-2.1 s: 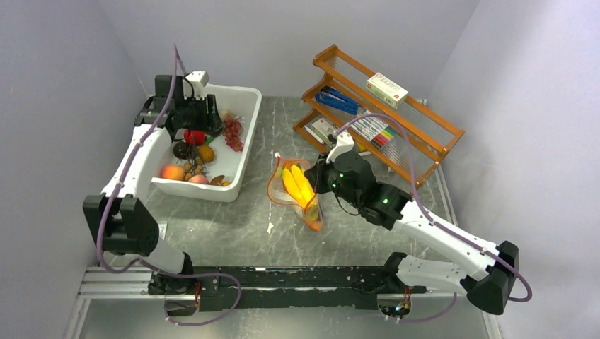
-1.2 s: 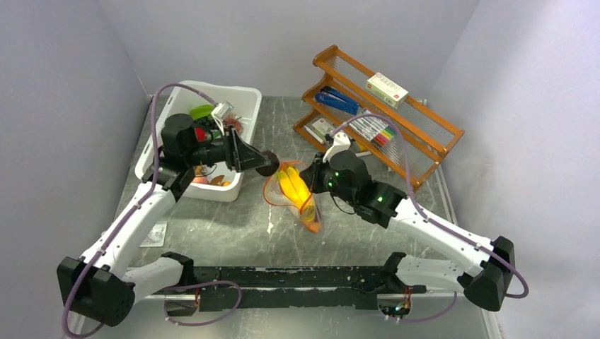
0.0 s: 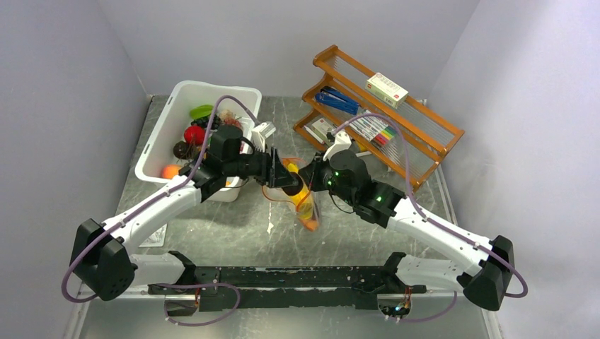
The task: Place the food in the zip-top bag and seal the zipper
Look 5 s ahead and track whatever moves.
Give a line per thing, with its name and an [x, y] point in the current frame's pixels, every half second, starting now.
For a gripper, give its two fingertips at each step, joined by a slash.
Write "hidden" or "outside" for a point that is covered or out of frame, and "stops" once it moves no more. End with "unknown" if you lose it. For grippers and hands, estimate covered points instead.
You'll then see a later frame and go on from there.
dark purple plum: [292, 184] [293, 192] [295, 192] [298, 193] stops
red apple: [195, 135] [195, 135] [195, 135] [195, 135] hidden [195, 135] [195, 135] [195, 135] [196, 135] [196, 129] [205, 124]
robot's left gripper: [289, 178]/[297, 182] [289, 180]/[300, 186] [287, 177]/[300, 184] [266, 145]/[289, 155] [206, 131]/[228, 131] [180, 140]/[194, 137] [182, 134]/[199, 132] [184, 132]/[204, 130] [188, 136]/[205, 134] [185, 124]/[203, 121] [194, 122]/[211, 119]

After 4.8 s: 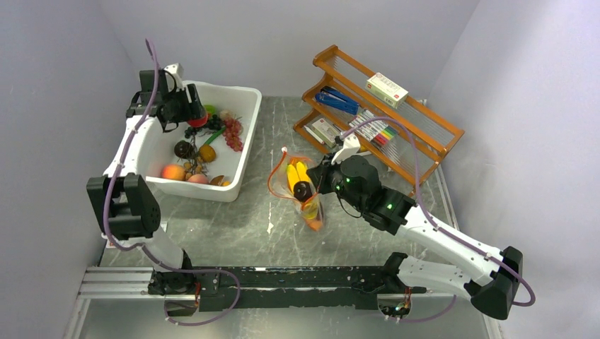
clear zip-top bag with orange zipper: [297, 188] [298, 191] [299, 192] [298, 194] [299, 196] [301, 198] [304, 200] [306, 200] [302, 188] [300, 203] [300, 200]
red apple: [197, 117] [223, 139] [256, 158] [277, 167] [287, 172] [289, 174] [291, 176] [296, 183] [295, 184] [289, 181] [286, 178]
yellow bananas: [301, 185] [302, 188] [303, 190] [301, 192] [302, 196] [305, 200] [307, 202] [312, 201] [303, 188] [302, 203] [303, 200]
long orange food piece: [313, 219] [315, 222] [316, 223] [316, 224] [314, 226] [317, 230] [319, 233] [320, 232] [314, 215] [304, 235] [311, 229]
robot's left gripper: [187, 116]/[205, 113] [213, 142]/[226, 141] [250, 156]/[258, 159] [270, 165]/[278, 169] [279, 168]/[288, 174] [281, 170]/[292, 178] [284, 171]/[295, 181] [288, 178]/[299, 190] [287, 180]/[298, 191] [276, 175]/[292, 186] [278, 175]/[296, 190]
robot's right gripper: [308, 170]/[309, 170] [307, 172]/[308, 172] [306, 172]/[307, 172] [303, 173]/[304, 173] [300, 179]/[302, 178] [303, 180]/[304, 180] [306, 182]/[307, 181] [309, 180]/[310, 179] [304, 175]/[305, 174] [298, 181]/[299, 180] [300, 179]/[301, 178]

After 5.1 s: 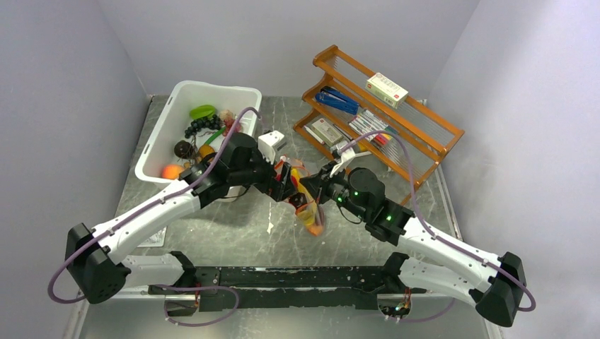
robot's left gripper: [277, 174]/[297, 190] [266, 162]/[290, 175] [260, 164]/[278, 169] [232, 141]/[246, 142] [186, 144]/[196, 142] [192, 117]/[202, 117] [193, 113]/[207, 119] [198, 117]/[209, 127] [202, 120]/[212, 130] [209, 124]/[211, 127] [208, 119]/[211, 121]
robot's right gripper: [300, 178]/[302, 178] [308, 178]/[309, 178] [312, 175]/[313, 175] [308, 177]/[309, 177] [303, 175]/[305, 175] [303, 175]/[304, 175] [301, 172]/[303, 171] [307, 168]/[308, 168] [306, 168]/[308, 168] [306, 168]/[307, 168] [311, 171]/[312, 171]

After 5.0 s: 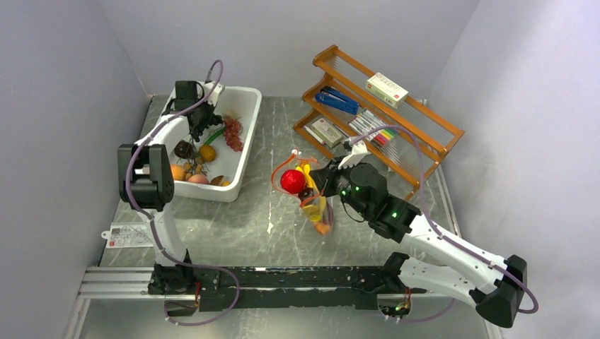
clear zip-top bag with orange zipper: [305, 192] [303, 194] [302, 197] [299, 193] [299, 190] [299, 190] [293, 198] [288, 196] [288, 195] [292, 196] [292, 199]
red apple: [292, 182] [291, 184] [289, 186] [285, 183] [286, 181] [287, 179] [283, 179] [280, 179] [281, 182] [284, 186] [284, 187]
bunch of black grapes: [206, 124] [208, 112] [224, 119] [249, 150] [266, 165] [277, 174] [277, 174] [277, 170] [277, 172] [276, 178] [275, 180]
yellow bananas: [310, 193] [308, 195] [306, 198] [303, 195] [303, 195] [302, 196] [295, 205] [290, 202] [291, 202] [297, 204] [296, 207]
long orange food piece: [321, 223] [318, 227] [318, 229] [315, 226] [315, 220] [314, 218] [296, 229] [285, 226] [291, 225] [304, 228] [304, 232]
robot's left gripper: [207, 118]/[210, 120] [203, 105]/[206, 107] [219, 112]/[222, 113] [246, 149]/[247, 149] [273, 163]/[274, 163] [282, 166]/[283, 166] [289, 166]/[290, 165] [287, 158]/[289, 155] [282, 157]/[293, 150] [263, 156]/[275, 156] [258, 179]/[268, 181]
robot's right gripper: [311, 171]/[312, 171] [308, 173]/[309, 173] [304, 173]/[305, 173] [299, 169]/[300, 169] [299, 167]/[300, 167] [294, 166]/[295, 166] [288, 169]/[289, 168] [284, 165]/[285, 165] [289, 172]/[290, 172] stops

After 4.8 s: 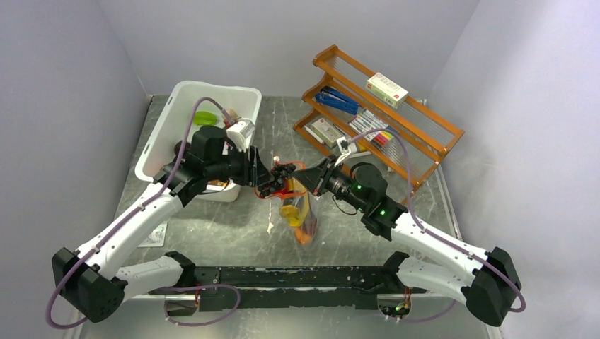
clear zip-top bag with orange zipper: [292, 199] [292, 198] [298, 202] [303, 202] [303, 198] [303, 200] [304, 202] [300, 205] [296, 207] stops
dark purple plum: hidden hidden hidden hidden [314, 194] [312, 194] [308, 195] [305, 196] stops
red apple: [284, 186] [283, 187] [286, 194] [291, 198] [294, 195] [296, 202] [297, 212] [294, 217] [289, 220] [287, 221] [291, 218]
bunch of black grapes: [276, 179] [274, 183] [278, 186] [287, 187] [299, 183] [300, 188] [298, 196] [294, 199] stops
yellow bananas: [295, 207] [297, 206] [302, 212] [307, 213] [310, 210] [306, 204] [300, 198] [296, 198] stops
long orange food piece: [302, 233] [307, 229] [314, 234] [317, 232] [309, 224] [314, 215] [323, 206] [319, 207] [310, 211] [301, 213] [289, 213]
robot's left gripper: [263, 174]/[273, 177] [255, 179]/[264, 182] [267, 186]/[271, 187] [282, 188]/[282, 188] [284, 183]/[285, 183] [287, 177]/[288, 177] [287, 172]/[288, 172] [261, 172]/[265, 186] [261, 189]/[260, 209] [268, 197]/[268, 202] [269, 196]/[269, 199]

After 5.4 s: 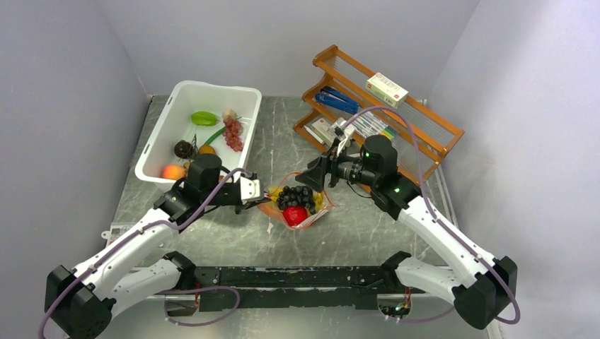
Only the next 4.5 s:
red apple: [294, 215] [297, 212] [298, 210] [299, 209] [304, 210] [309, 210] [312, 207] [311, 211] [311, 212] [310, 193]
long orange food piece: [278, 213] [279, 211] [280, 211] [280, 211] [281, 213] [282, 214] [285, 209] [284, 213] [284, 216] [282, 200]
robot's left gripper: [271, 196]/[271, 199] [272, 194]/[272, 197] [273, 193]/[273, 196] [273, 193]/[273, 196] [273, 193]/[273, 195] [273, 191]/[273, 194] [268, 191]/[268, 206] [273, 197]/[273, 202] [273, 205]/[273, 208] [264, 170]/[268, 187]
robot's right gripper: [296, 176]/[307, 165] [278, 189]/[288, 170] [272, 197]/[274, 182] [266, 197]/[266, 191] [270, 193]/[270, 190] [280, 194]/[280, 192] [278, 198]/[279, 195] [276, 202]/[277, 199] [279, 207]/[279, 205] [283, 168]/[284, 166]

